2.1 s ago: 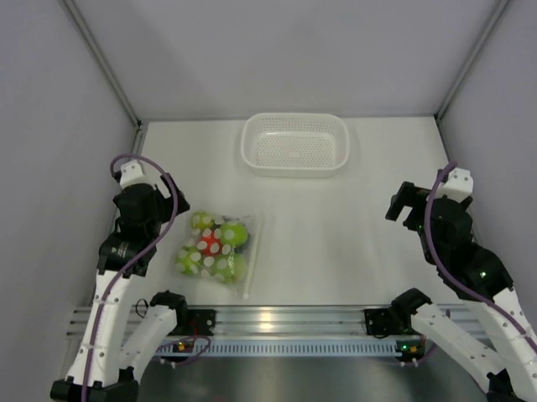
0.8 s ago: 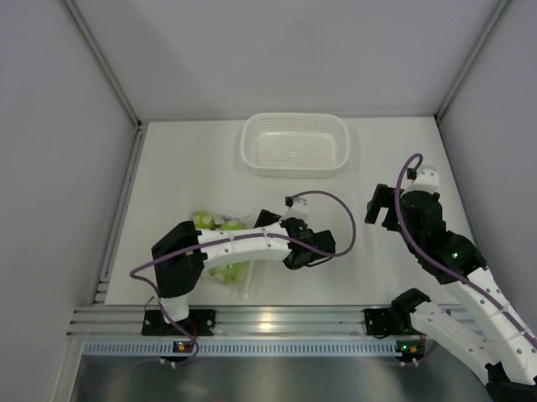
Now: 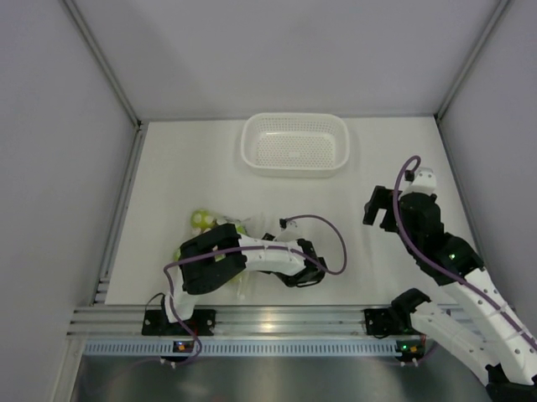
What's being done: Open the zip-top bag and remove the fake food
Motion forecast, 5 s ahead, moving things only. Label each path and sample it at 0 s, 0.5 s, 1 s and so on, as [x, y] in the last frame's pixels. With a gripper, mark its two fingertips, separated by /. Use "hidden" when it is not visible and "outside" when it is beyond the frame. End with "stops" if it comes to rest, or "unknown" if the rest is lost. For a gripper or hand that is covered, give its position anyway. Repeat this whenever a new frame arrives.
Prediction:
clear polka-dot zip-top bag of fake food: [218, 250] [233, 237] [264, 206] [258, 219] [248, 245] [253, 246] [253, 246] [254, 246] [262, 244] [269, 248] [271, 253]
pale green fake cabbage: [232, 267] [242, 254] [251, 242] hidden [271, 246] [270, 246] [269, 246] [270, 244] [279, 240] [286, 243] [289, 247]
green fake apple: [234, 234] [239, 221] [263, 192] hidden hidden hidden hidden hidden [250, 239] [254, 238] [257, 241]
robot's left gripper: [246, 253]/[251, 254] [253, 246]/[253, 246] [267, 190]/[267, 190] [254, 196]/[254, 196] [249, 207]/[249, 207] [247, 209]/[247, 209] [248, 210]/[248, 210] [243, 210]/[246, 206] [220, 193]/[251, 177] [267, 179]/[288, 205] [292, 207]/[294, 231]
robot's right gripper: [367, 205]/[400, 209] [365, 206]/[398, 209] [342, 211]/[370, 205] [312, 231]/[333, 215] [292, 245]/[308, 224] [287, 234]/[301, 218] [280, 233]/[289, 221] [282, 223]/[283, 222] [294, 219]/[295, 217] [301, 227]/[302, 224] [302, 233]/[303, 231]

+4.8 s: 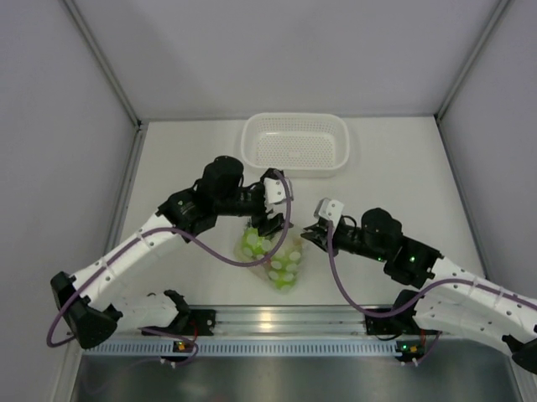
clear polka-dot zip-top bag of fake food: [271, 253] [273, 252] [277, 248] [282, 249] [284, 250] [284, 251] [281, 256] [284, 255] [284, 255] [295, 251] [324, 236]
pale green fake cabbage: [289, 247] [290, 247] [294, 244] [297, 242] [298, 244] [296, 246] [296, 250] [299, 249] [300, 249] [308, 245] [337, 230]
green fake apple: [256, 240] [258, 242] [263, 246] [270, 254] [271, 253] [268, 253] [264, 252] [266, 252] [268, 252] [277, 248] [307, 239]
robot's left gripper: [288, 198]/[292, 225] [293, 226]/[293, 226] [293, 220]/[293, 220] [291, 223]/[291, 223] [291, 225]/[291, 225] [291, 220]/[291, 225] [312, 218]/[310, 230] [314, 222]/[312, 231] [312, 225]/[312, 226] [304, 220]/[304, 220] [285, 210]/[285, 210]
robot's right gripper: [302, 232]/[302, 230] [302, 233]/[303, 230] [305, 234]/[317, 215] [305, 233]/[312, 220] [306, 225]/[306, 224] [302, 225]/[302, 225] [302, 229]/[302, 228] [305, 227]/[305, 226] [306, 226]/[306, 226] [318, 218]/[318, 217] [350, 204]/[350, 203]

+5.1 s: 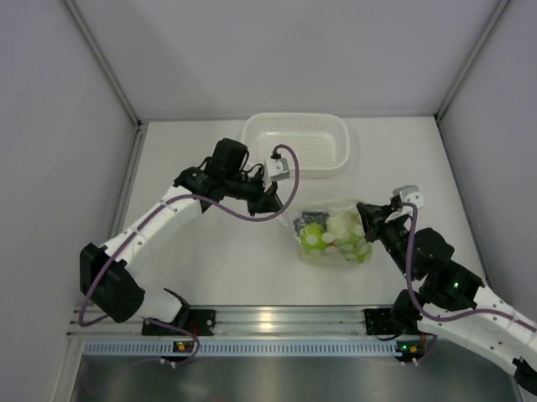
clear polka-dot zip-top bag of fake food: [331, 233] [339, 232] [335, 236] [331, 236] [331, 236] [328, 233] [296, 221] [249, 217] [231, 227] [223, 226] [223, 226]
pale green fake cabbage: [343, 226] [352, 225] [345, 230] [341, 231] [341, 231] [339, 229] [308, 214] [261, 203] [244, 210] [233, 209] [232, 209]
green fake apple: [314, 237] [322, 237] [320, 241] [317, 242] [317, 241] [315, 240] [292, 234] [257, 231] [245, 236] [237, 234] [238, 233]
robot's left gripper: [282, 209]/[282, 209] [277, 208]/[279, 212] [294, 185]/[296, 200] [305, 198]/[305, 212] [305, 208]/[305, 216] [307, 208]/[307, 208] [280, 192]/[280, 192] [244, 191]/[244, 191] [227, 199]/[227, 199] [228, 194]/[228, 194] [225, 192]/[225, 192]
robot's right gripper: [359, 202]/[360, 202] [368, 200]/[368, 200] [344, 209]/[344, 209] [340, 210]/[341, 209] [340, 209]/[340, 209] [340, 208]/[340, 208] [323, 188]/[325, 187] [279, 183]/[289, 180] [266, 208]/[280, 207] [244, 219]/[258, 220] [235, 226]/[245, 227]

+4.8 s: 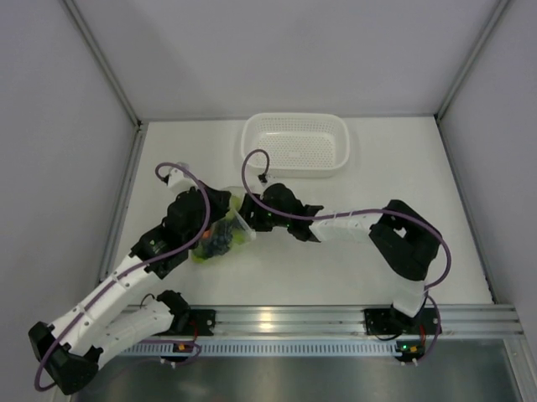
clear polka-dot zip-top bag of fake food: [222, 226] [223, 226] [235, 225] [237, 227] [241, 228] [246, 233] [234, 238] [247, 227] [266, 229] [262, 229] [257, 231]
pale green fake cabbage: [231, 209] [234, 209] [245, 208] [246, 209] [251, 213] [251, 217] [237, 220] [253, 211] [268, 210] [261, 210] [263, 213]
green fake apple: [237, 234] [238, 232] [249, 231] [252, 232] [258, 229] [263, 233] [251, 234] [262, 231] [285, 231] [279, 230] [271, 235]
robot's left gripper: [228, 193]/[228, 193] [222, 192]/[222, 192] [235, 192]/[235, 192] [242, 192]/[242, 192] [248, 192]/[248, 192] [248, 195]/[248, 195] [239, 201]/[239, 201] [244, 196]/[244, 196] [238, 198]/[238, 198] [235, 201]/[235, 201] [234, 203]/[234, 203]
robot's right gripper: [231, 225]/[245, 225] [259, 229]/[265, 228] [274, 221]/[286, 219] [259, 208]/[271, 204] [243, 206]/[261, 200] [245, 205]/[269, 199] [229, 215]/[250, 208] [247, 206]/[272, 201] [269, 200]/[298, 189] [260, 205]/[281, 196] [268, 209]/[270, 208]

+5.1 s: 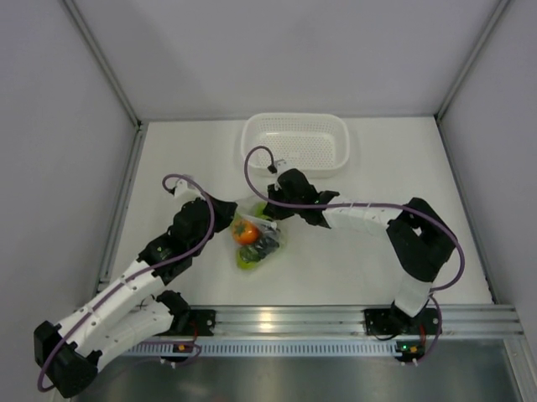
clear polka-dot zip-top bag of fake food: [256, 231] [262, 231] [263, 227] [263, 223] [266, 222] [264, 224] [264, 224] [265, 224] [265, 224] [263, 222] [257, 222]
pale green fake cabbage: [263, 214] [270, 214] [274, 212] [287, 202] [315, 158] [326, 134] [320, 147] [316, 136] [299, 133] [292, 136] [298, 134]
green fake apple: [268, 237] [276, 238] [266, 229] [258, 222] [267, 225] [265, 225] [266, 224] [266, 224] [263, 224] [256, 220] [256, 216]
robot's left gripper: [234, 203]/[234, 203] [257, 189]/[257, 189] [266, 191]/[266, 191] [254, 185]/[254, 185] [246, 193]/[246, 193] [247, 195]/[247, 195] [253, 195]/[253, 195] [256, 194]/[256, 194] [255, 194]/[255, 194] [258, 185]/[258, 185] [261, 186]/[261, 186]
robot's right gripper: [269, 211]/[271, 210] [275, 209]/[278, 208] [277, 209]/[282, 206] [289, 207]/[294, 204] [328, 145]/[335, 144] [324, 131]/[330, 131] [312, 144]/[328, 142] [317, 119]/[339, 116] [312, 150]/[334, 147] [287, 185]/[296, 182] [264, 204]/[273, 202]

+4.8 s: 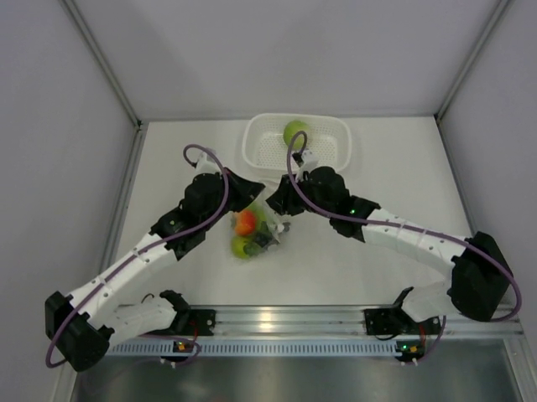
clear polka-dot zip-top bag of fake food: [259, 221] [253, 225] [248, 228] [248, 230] [248, 228] [248, 227] [251, 226] [252, 225] [253, 225] [251, 225] [248, 227]
green fake apple: [256, 215] [256, 218] [256, 220] [256, 219] [261, 213] [282, 197] [317, 149] [325, 147] [313, 155] stops
robot's left gripper: [262, 186]/[262, 186] [257, 190]/[257, 190] [258, 196]/[258, 196] [257, 201]/[257, 201] [254, 199]/[254, 199] stops
robot's right gripper: [266, 201]/[274, 199] [257, 215]/[275, 211] [243, 222]/[266, 217] [243, 223]/[263, 219] [252, 218]/[273, 212] [269, 208]/[292, 201] [311, 148]/[336, 147] [313, 149]/[336, 146] [313, 149]/[338, 145] [297, 187]/[311, 184] [254, 211]/[264, 207]

